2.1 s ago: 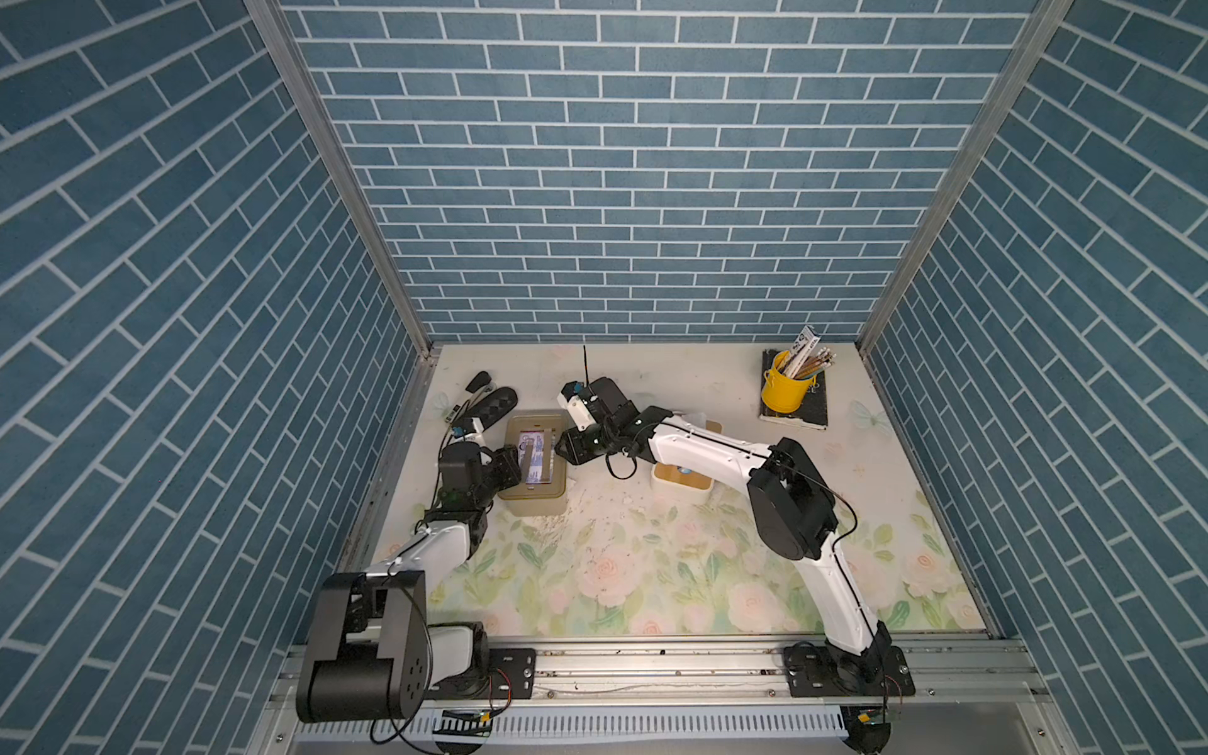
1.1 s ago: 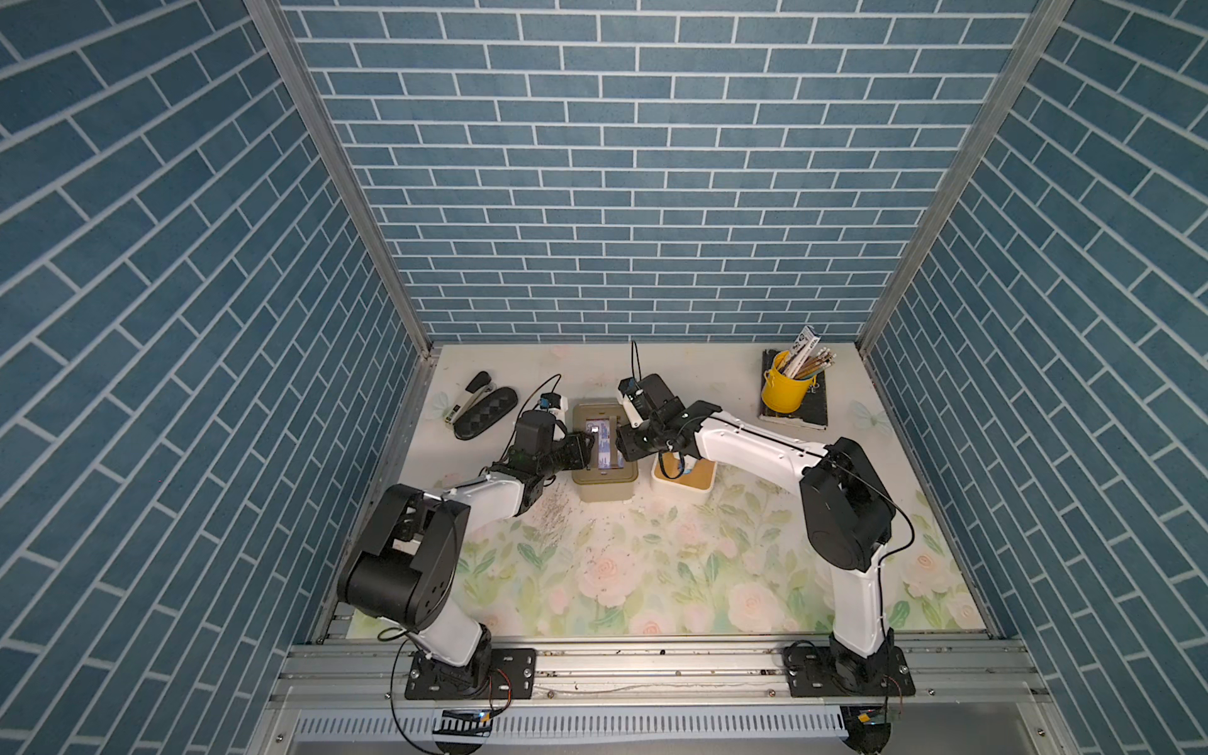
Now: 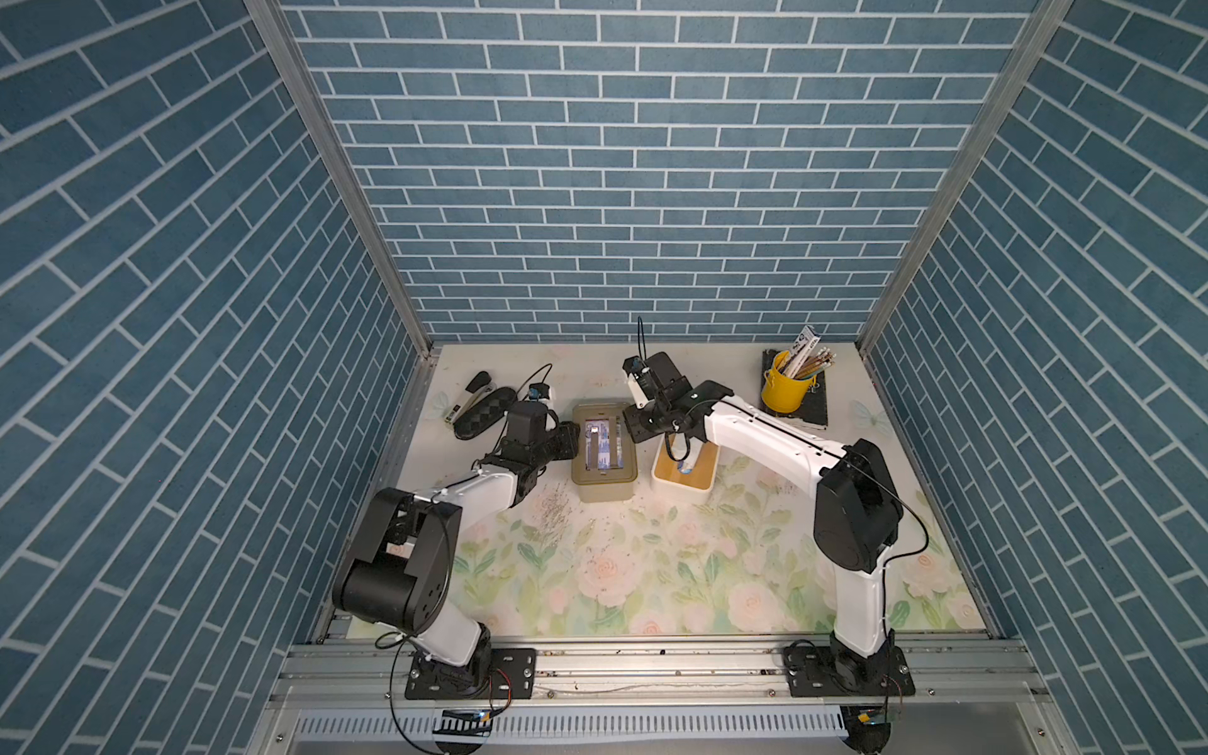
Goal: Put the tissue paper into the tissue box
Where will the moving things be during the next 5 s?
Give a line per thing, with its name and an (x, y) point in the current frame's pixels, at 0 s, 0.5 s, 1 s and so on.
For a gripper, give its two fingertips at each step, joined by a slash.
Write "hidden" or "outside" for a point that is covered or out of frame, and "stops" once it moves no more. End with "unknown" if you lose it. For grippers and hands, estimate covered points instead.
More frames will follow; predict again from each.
beige tissue box: (604, 449) (604, 449) (601, 448) (598, 447) (602, 447) (611, 444) (611, 444) (611, 444) (610, 446) (608, 436) (609, 402)
pale lilac tissue paper: (602, 444) (602, 444) (600, 444) (598, 444) (602, 442) (610, 438) (610, 438) (610, 438) (609, 441) (608, 432) (608, 400)
robot's left gripper: (561, 430)/(579, 428) (561, 431)/(579, 429) (561, 430)/(577, 428) (551, 431)/(580, 427) (552, 450)/(574, 446) (562, 442)/(583, 439) (570, 433)/(588, 430) (579, 432)/(589, 430) (586, 431)/(588, 431) (579, 432)/(582, 431) (580, 391)/(582, 391)
robot's right gripper: (626, 423)/(638, 419) (629, 433)/(637, 430) (628, 433)/(634, 431) (630, 436)/(647, 431) (639, 444)/(657, 438) (641, 444)/(658, 438) (644, 447)/(660, 442) (645, 448)/(661, 442) (649, 450)/(664, 445) (660, 443)/(675, 438) (681, 425)/(701, 420)

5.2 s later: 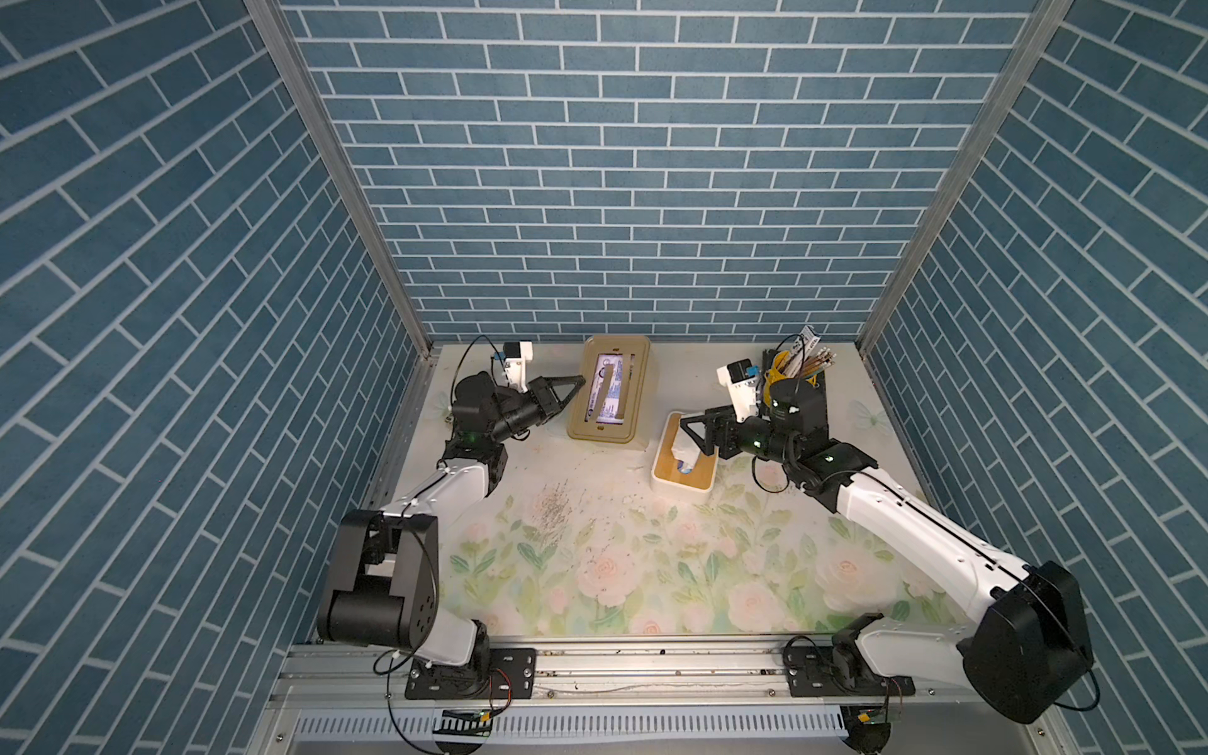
beige tissue box: (610, 389) (623, 374) (623, 357) (619, 347) (619, 342) (613, 352) (606, 364) (611, 389) (593, 419) (591, 455) (595, 466)
pale lilac tissue paper: (608, 387) (608, 370) (602, 355) (597, 345) (593, 341) hidden hidden hidden hidden hidden hidden
robot's left gripper: (582, 380)/(583, 379) (586, 365)/(584, 363) (584, 347)/(583, 346) (580, 342)/(578, 341) (579, 341)/(577, 340) (575, 340)/(573, 338) (583, 363)/(564, 346) (511, 362)/(542, 352) (500, 420)/(537, 406) (502, 431)/(539, 419) (513, 437)/(548, 426)
robot's right gripper: (682, 421)/(705, 414) (689, 399)/(687, 384) (675, 403)/(656, 384) (661, 389)/(640, 373) (658, 379)/(637, 363) (649, 373)/(638, 368) (634, 384)/(629, 380) (621, 398)/(627, 396) (582, 427)/(595, 424) (567, 452)/(583, 448) (571, 471)/(597, 462)

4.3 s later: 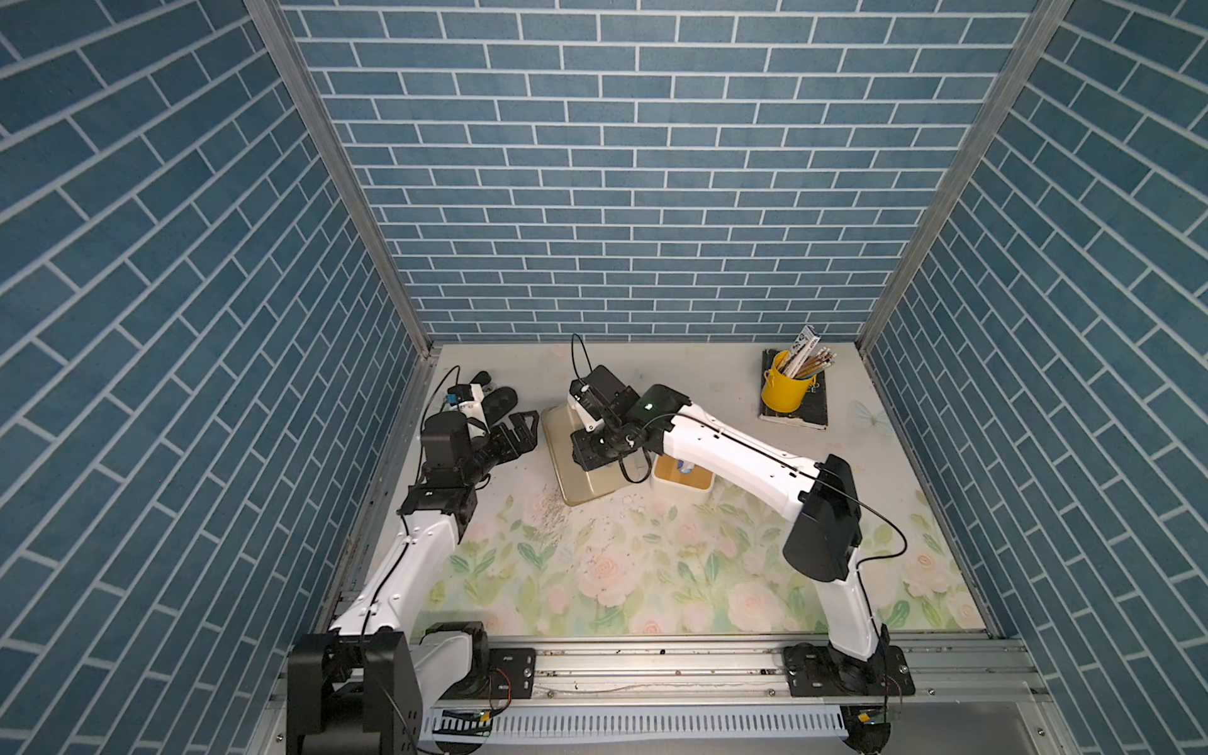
beige tissue box: (589, 451) (594, 461) (598, 472) (603, 469) (608, 466) (613, 462) stops
robot's left gripper: (500, 428)/(537, 414) (508, 435)/(544, 423) (526, 444)/(563, 434) (547, 446)/(580, 438) (589, 422)/(619, 419) (575, 414)/(607, 412) (610, 410)/(627, 414) (610, 446)/(626, 451) (609, 445)/(626, 451) (619, 450)/(626, 453) (626, 441)/(627, 441)
robot's right gripper: (574, 455)/(589, 450) (572, 463)/(588, 458) (572, 467)/(604, 456) (632, 442)/(661, 435) (639, 448)/(666, 441) (641, 453)/(663, 447) (657, 444)/(671, 441) (704, 437)/(717, 436) stops

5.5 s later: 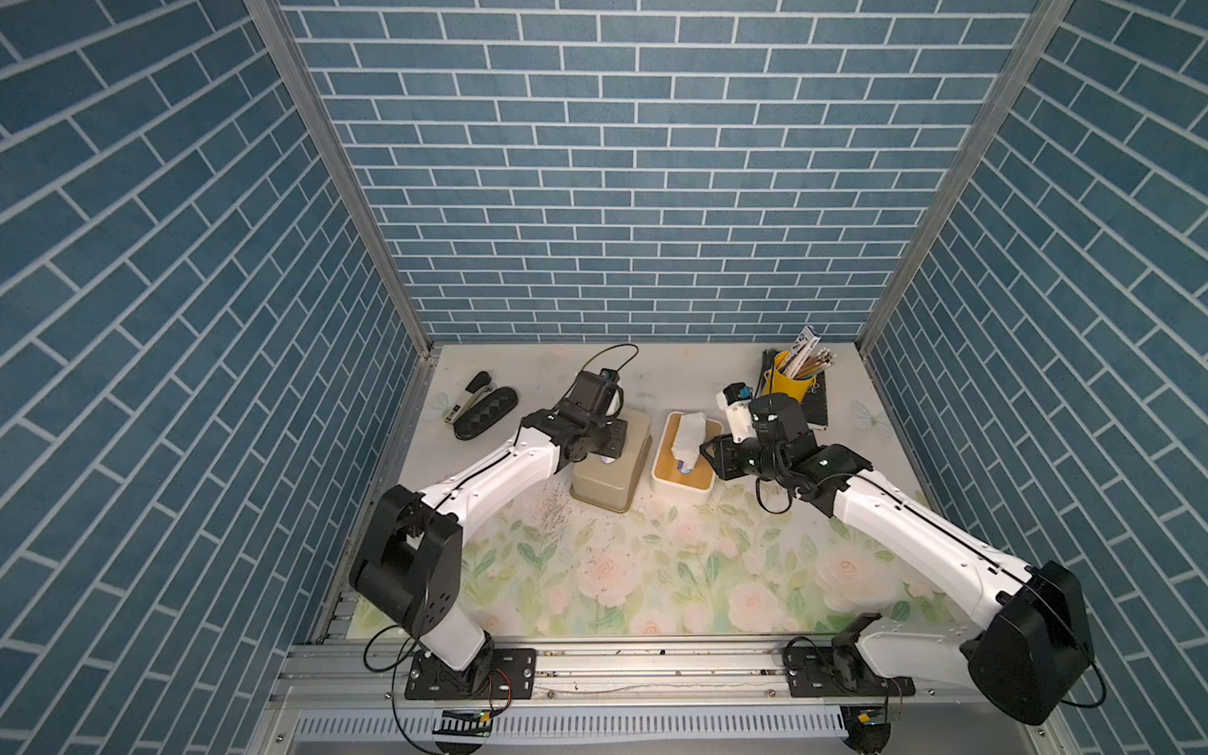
robot's left gripper: (612, 432)/(613, 432) (606, 431)/(607, 431) (579, 422)/(611, 422) (556, 439)/(583, 436) (560, 439)/(583, 437) (562, 440)/(585, 438) (563, 440)/(584, 438) (564, 440)/(585, 438) (566, 443)/(588, 441) (576, 445)/(597, 444) (577, 444)/(599, 443)
robot's right gripper: (701, 448)/(712, 446) (696, 449)/(707, 447) (647, 448)/(661, 444) (616, 434)/(630, 430) (615, 442)/(631, 438) (612, 443)/(621, 440) (604, 435)/(604, 435) (604, 434)/(610, 431) (627, 455)/(646, 445) (612, 450)/(629, 442) (613, 451)/(624, 446)

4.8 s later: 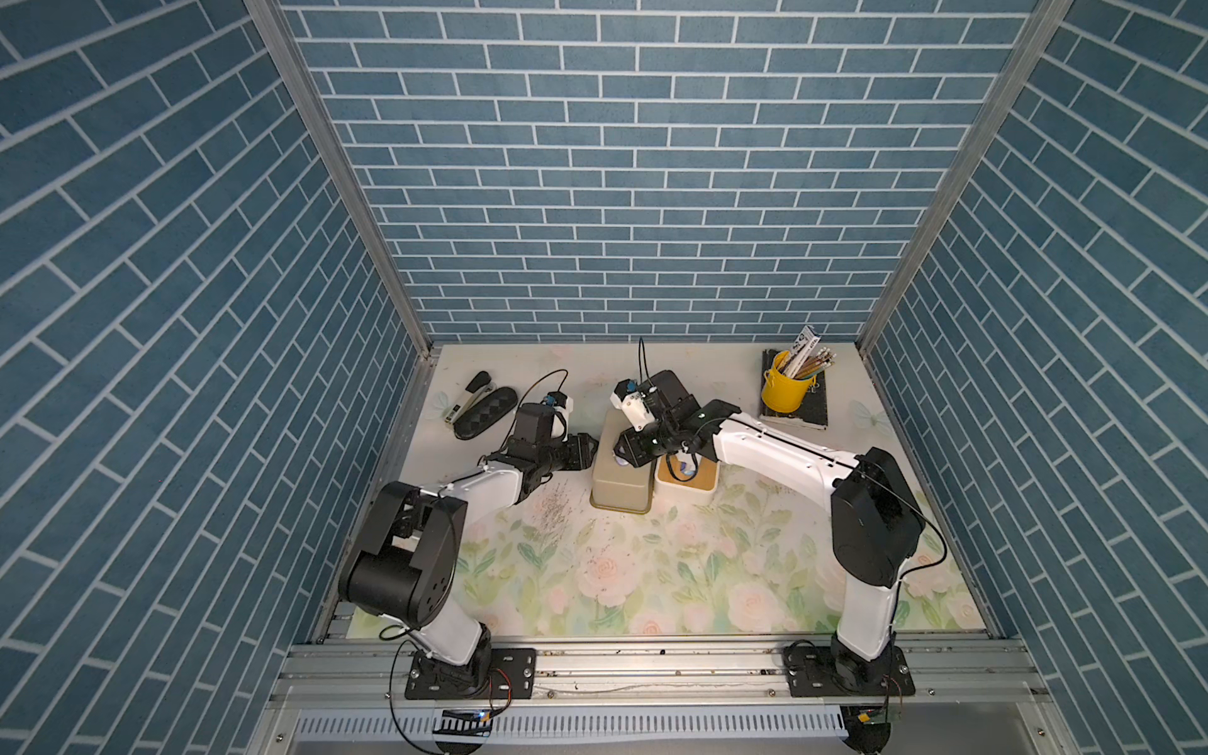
robot's left gripper: (577, 445)/(598, 444) (578, 444)/(599, 443) (579, 444)/(600, 444) (580, 444)/(601, 444) (579, 440)/(601, 440) (606, 388)/(635, 394) (619, 431)/(647, 440) (616, 441)/(637, 449) (627, 444)/(628, 445) stops
robot's right gripper: (615, 451)/(623, 447) (615, 450)/(631, 443) (618, 452)/(621, 451) (587, 448)/(596, 444) (639, 427)/(658, 422) (672, 432)/(693, 427) (696, 434)/(718, 429) (692, 438)/(711, 433) (686, 441)/(704, 435) (668, 455)/(686, 450) (655, 435)/(672, 431)

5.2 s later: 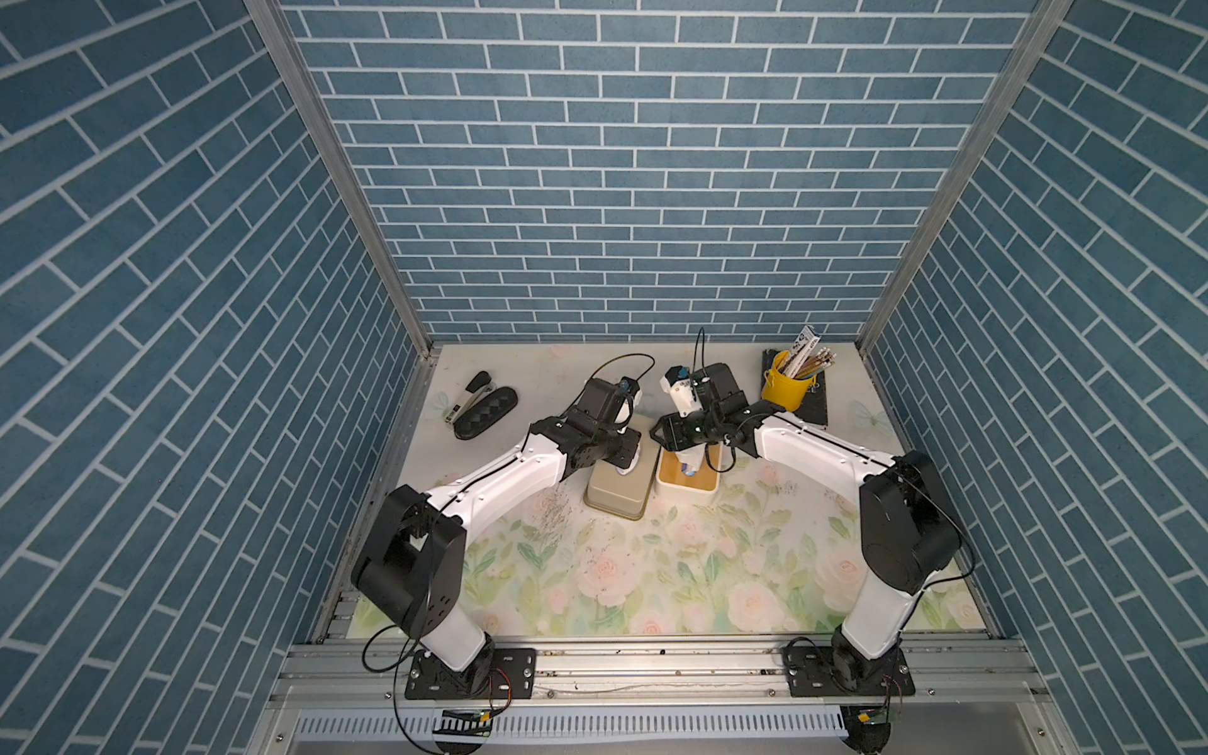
beige tissue box: (625, 466) (627, 478) (621, 476) (620, 479) (620, 479) (621, 479) (619, 484) (615, 494) stops
pale lilac tissue paper: (625, 455) (630, 466) (623, 464) (616, 464) (616, 465) (618, 466) (617, 470) (610, 481) stops
robot's left gripper: (629, 440)/(630, 440) (626, 452)/(627, 452) (619, 444)/(633, 451) (582, 420)/(621, 431) (541, 457)/(577, 456) (550, 461)/(585, 460) (554, 451)/(587, 450) (562, 446)/(594, 445) (564, 445)/(596, 445) (561, 447)/(593, 447) (572, 465)/(604, 467)
robot's right gripper: (650, 434)/(666, 430) (647, 437)/(661, 434) (646, 448)/(660, 444) (648, 428)/(663, 423) (615, 446)/(635, 438) (591, 455)/(610, 447) (601, 454)/(604, 453) (596, 465)/(599, 464) (591, 468)/(605, 459) (610, 465)/(636, 448) (608, 491)/(625, 477)

